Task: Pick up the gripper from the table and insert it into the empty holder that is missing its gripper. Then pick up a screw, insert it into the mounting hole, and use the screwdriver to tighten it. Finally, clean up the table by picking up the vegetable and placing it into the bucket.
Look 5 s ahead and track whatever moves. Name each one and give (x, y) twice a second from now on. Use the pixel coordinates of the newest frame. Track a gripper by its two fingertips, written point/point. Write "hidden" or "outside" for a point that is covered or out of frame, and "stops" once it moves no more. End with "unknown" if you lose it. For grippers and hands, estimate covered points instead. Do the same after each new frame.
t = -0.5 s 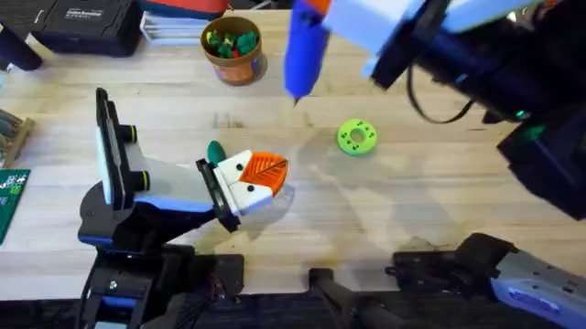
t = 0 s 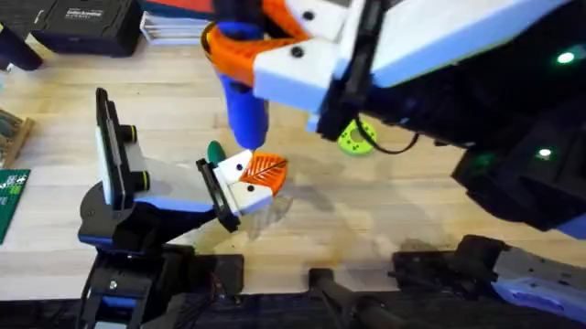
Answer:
blue electric screwdriver: (240, 53) (225, 59) (210, 64) (204, 68) (205, 69) (205, 70) (202, 61) (206, 48) (222, 53) (282, 63) (359, 71)
right gripper: (207, 38)/(229, 7) (195, 52)/(216, 20) (182, 66)/(203, 33) (178, 72)/(198, 40) (178, 74)/(198, 42) (179, 76)/(199, 44) (173, 64)/(195, 28) (174, 46)/(198, 10) (195, 50)/(217, 17) (259, 71)/(274, 43) (341, 84)/(348, 62)

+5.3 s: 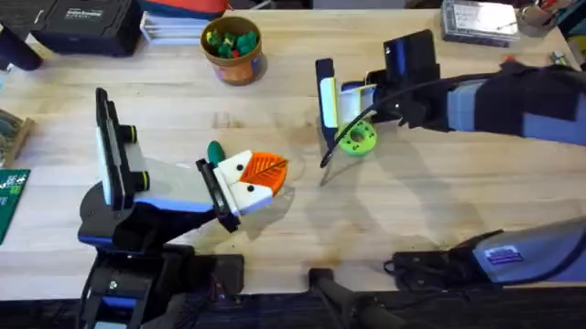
dark green toy vegetable: (217, 160) (217, 160) (217, 160) (217, 160) hidden (217, 160) (217, 160) (217, 160) (218, 135) (217, 43) (226, 40)
left gripper: (287, 160)/(287, 163) (287, 160)/(287, 163) (279, 148)/(296, 176) (266, 132)/(298, 175) (213, 127)/(262, 145) (178, 124)/(231, 128) (184, 132)/(227, 135) (198, 150)/(232, 151) (210, 134)/(227, 132) (207, 42)/(226, 39) (216, 40)/(235, 37)
right gripper: (363, 100)/(365, 79) (356, 115)/(371, 53) (350, 76)/(397, 21) (337, 63)/(398, 21) (330, 65)/(394, 32) (329, 65)/(393, 34) (328, 66)/(392, 35) (327, 67)/(390, 37) (326, 65)/(389, 35) (325, 60)/(389, 29) (325, 60)/(389, 29)

